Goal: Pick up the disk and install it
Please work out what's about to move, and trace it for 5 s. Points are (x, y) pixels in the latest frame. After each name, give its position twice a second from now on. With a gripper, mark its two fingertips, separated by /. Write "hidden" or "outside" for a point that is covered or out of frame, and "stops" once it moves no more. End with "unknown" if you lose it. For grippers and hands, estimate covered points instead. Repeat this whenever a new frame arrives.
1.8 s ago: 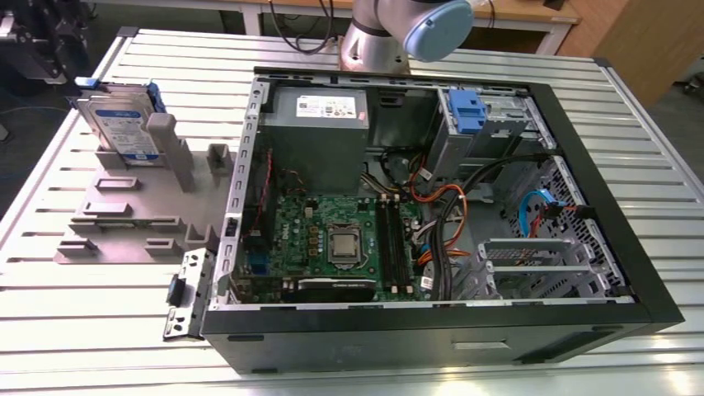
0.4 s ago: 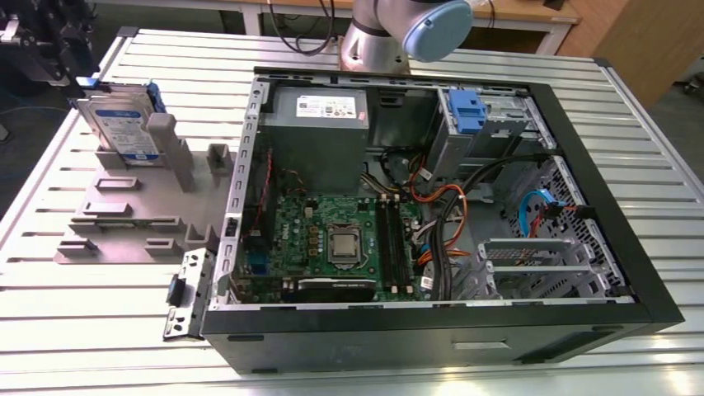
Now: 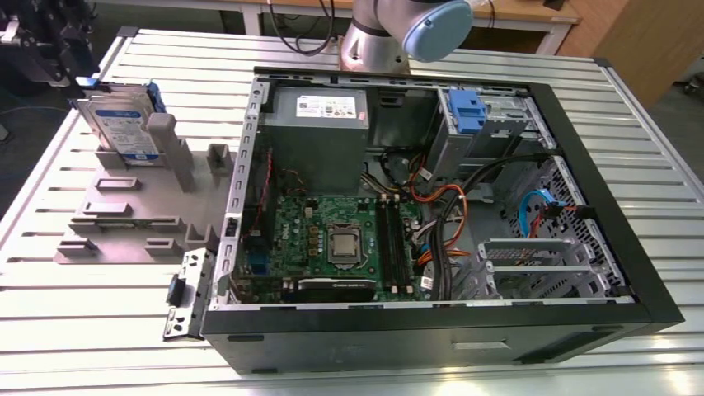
gripper: (94, 74)/(80, 98) (94, 75)/(79, 99) (93, 75)/(79, 100) (94, 76)/(79, 100) (94, 76)/(79, 100) (94, 82)/(80, 107) (96, 85)/(82, 109) (97, 87)/(83, 111) stops

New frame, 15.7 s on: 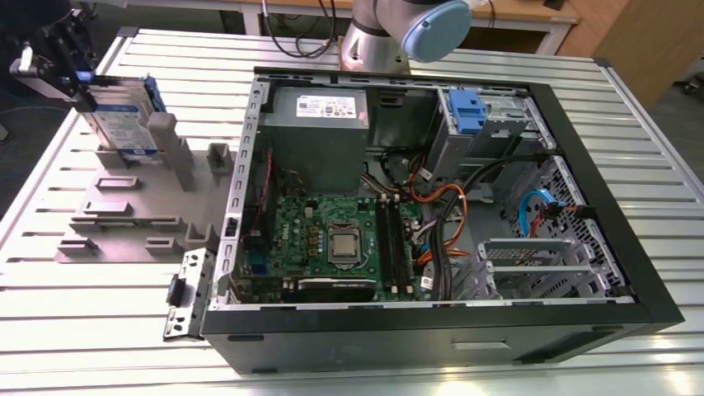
hard disk in blue caddy: (121, 117) (120, 116) (120, 115) (119, 114) (119, 113) (118, 111) (117, 110) (116, 108) stops
gripper: (98, 97)/(91, 110) (98, 96)/(90, 109) (97, 95)/(89, 108) (96, 94)/(89, 107) (95, 92)/(88, 106) (94, 91)/(87, 104) (94, 89)/(86, 103) (93, 88)/(85, 101) (92, 87)/(84, 100) (91, 85)/(83, 99) (89, 81)/(81, 95)

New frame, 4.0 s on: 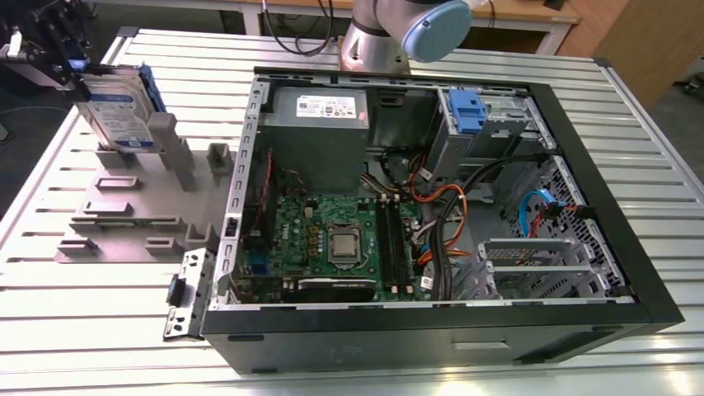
hard disk in blue caddy: (116, 108) (115, 106) (114, 104) (113, 102) (112, 101) (112, 100) (111, 99) (111, 98) stops
gripper: (92, 87)/(84, 100) (91, 85)/(83, 99) (89, 81)/(81, 95) (88, 80)/(80, 93) (87, 79)/(79, 92) (87, 78)/(79, 92) (87, 78)/(78, 91) (86, 76)/(77, 89) (85, 74)/(76, 88) stops

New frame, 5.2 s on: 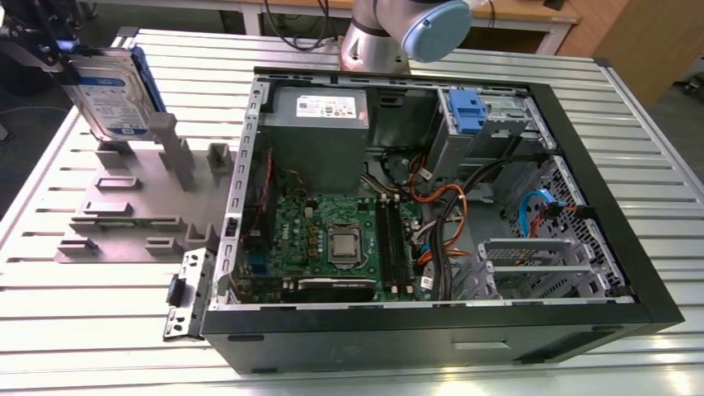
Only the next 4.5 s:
hard disk in blue caddy: (108, 92) (108, 91) (107, 91) (106, 89) (106, 87) (104, 83) (101, 78) (100, 75) stops
gripper: (83, 71)/(74, 84) (82, 69)/(73, 83) (81, 68)/(72, 82) (80, 67)/(72, 80) (79, 65)/(71, 79) (78, 63)/(69, 77) (77, 62)/(68, 75) (71, 51)/(62, 65) stops

